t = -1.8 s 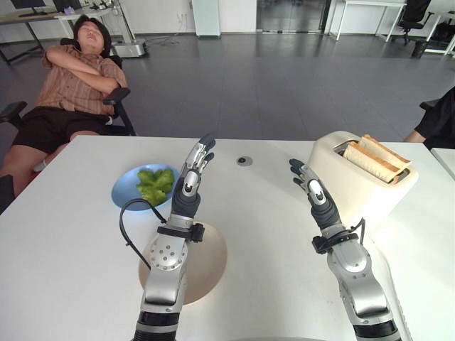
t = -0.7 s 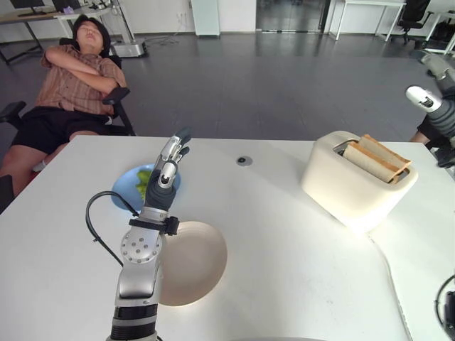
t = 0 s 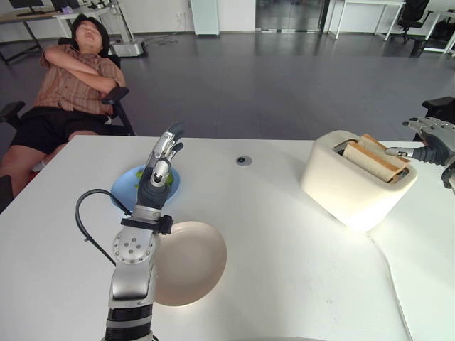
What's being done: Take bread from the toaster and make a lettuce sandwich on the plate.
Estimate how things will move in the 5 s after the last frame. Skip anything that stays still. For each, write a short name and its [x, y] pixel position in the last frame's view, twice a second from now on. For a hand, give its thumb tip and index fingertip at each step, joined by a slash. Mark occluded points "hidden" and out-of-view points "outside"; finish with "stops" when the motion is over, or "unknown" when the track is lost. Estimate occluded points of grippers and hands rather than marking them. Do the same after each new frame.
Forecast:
slice of white bread: [380, 160] [376, 158] [396, 78] [253, 167] [191, 236] [182, 259] stops
left robot hand: [163, 162]/[180, 124] [163, 162]/[178, 126] [148, 157]/[157, 123] [141, 152]/[129, 113] [135, 149]/[118, 108] [132, 147]/[114, 106] [155, 159]/[137, 129] [168, 177]/[150, 155] [163, 193]/[146, 173] [151, 195]/[144, 183] [153, 180]/[156, 166]
right robot hand: [387, 151]/[404, 124] [382, 150]/[380, 131] [404, 79]/[416, 56] [259, 162]/[252, 130] [195, 226]/[182, 196] [187, 216]/[176, 189] [211, 165]/[201, 135] [227, 145]/[215, 112] [230, 148]/[217, 112] [236, 144]/[223, 110] [243, 141]/[231, 109]

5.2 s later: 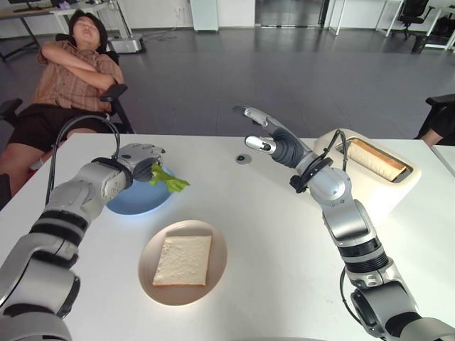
slice of white bread: [373, 166] [373, 166] [373, 166] [373, 166] [373, 165] [373, 163] [302, 199] [231, 236] [187, 258] [186, 262] [186, 262]
green lettuce leaf: [166, 178] [188, 229] [188, 242] [188, 256] [188, 261] [188, 261] [188, 261] [187, 261] [185, 260] stops
left robot hand: [159, 172]/[164, 153] [179, 222]/[188, 207] [178, 196]/[185, 178] [176, 170]/[182, 149] [176, 158]/[181, 137] [176, 156]/[183, 136] [174, 159]/[181, 140] [172, 162]/[179, 144] [170, 164]/[177, 146] [160, 175]/[164, 159] [118, 234]/[116, 223]
right robot hand: [246, 141]/[234, 109] [252, 142]/[240, 110] [279, 135]/[278, 95] [306, 127]/[315, 81] [336, 140]/[347, 97] [368, 166]/[375, 134] [298, 196]/[301, 169] [229, 226]/[227, 204] [184, 235]/[179, 218] [188, 193]/[182, 188] [249, 191]/[249, 181]

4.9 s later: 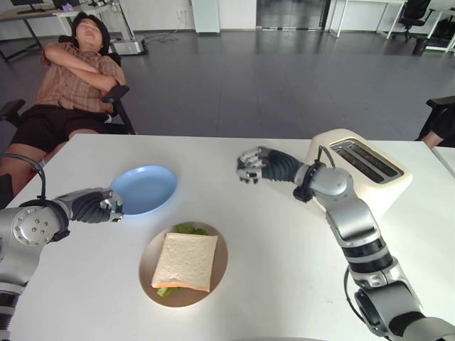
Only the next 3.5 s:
slice of white bread: [183, 263] [183, 263] [197, 250] [226, 221] [242, 204] [248, 196] stops
slice of white bread: [186, 262] [186, 262] [200, 249] [229, 221] [245, 205] [250, 196] stops
green lettuce leaf: [184, 259] [184, 259] [195, 247] [224, 218] [239, 202] [245, 193] stops
beige plate: [183, 264] [183, 264] [196, 251] [225, 223] [241, 206] [247, 198] stops
left robot hand: [121, 215]/[117, 205] [107, 307]/[114, 293] [149, 311]/[156, 296] [187, 265]/[191, 253] [203, 223]/[212, 206] [203, 183]/[224, 156] [201, 184]/[229, 148] [200, 195]/[231, 149]
right robot hand: [240, 173]/[241, 162] [288, 265]/[283, 256] [291, 269]/[286, 261] [270, 258]/[268, 250] [283, 221]/[270, 212] [318, 168]/[287, 157] [319, 178]/[294, 150] [312, 203]/[299, 153]

